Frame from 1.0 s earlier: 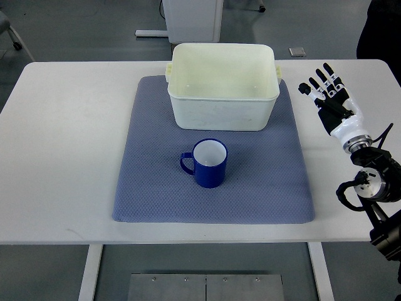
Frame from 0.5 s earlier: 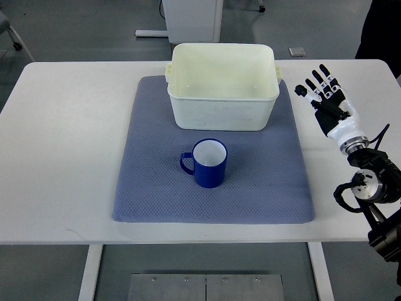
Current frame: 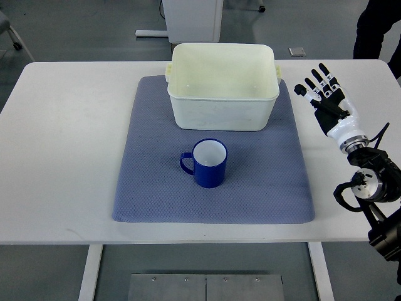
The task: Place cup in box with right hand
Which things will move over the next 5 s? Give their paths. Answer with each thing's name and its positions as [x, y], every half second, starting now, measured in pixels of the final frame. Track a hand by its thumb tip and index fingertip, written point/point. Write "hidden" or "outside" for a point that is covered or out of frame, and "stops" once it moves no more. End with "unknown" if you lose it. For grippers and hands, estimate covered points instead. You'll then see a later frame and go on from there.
black and white robot hand: [297, 88]/[321, 64] [298, 85]/[322, 59] [309, 76]/[333, 49] [310, 60]/[331, 19] [288, 78]/[296, 18] [261, 124]/[250, 55] [244, 150]/[233, 88] [230, 163]/[225, 106] [215, 170]/[214, 115] [203, 171]/[205, 117] [195, 180]/[199, 126]

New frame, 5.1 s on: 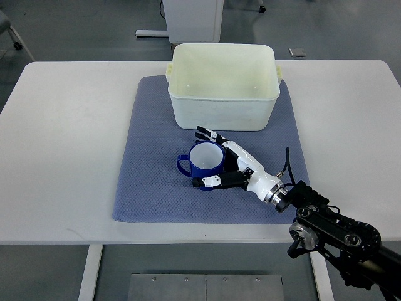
blue mug with white interior: [204, 166] [211, 160] [219, 154] [243, 125] [280, 75] [271, 58] [252, 47] [238, 53] [225, 79] [215, 102] [216, 102]
black and white robot hand: [194, 182]/[198, 128] [202, 174]/[204, 127] [211, 165]/[210, 127] [235, 138]/[233, 97] [270, 88]/[270, 44] [258, 67]/[263, 27] [237, 53]/[247, 18] [221, 57]/[233, 25] [217, 66]/[237, 25] [228, 66]/[256, 15] [272, 55]/[300, 13]

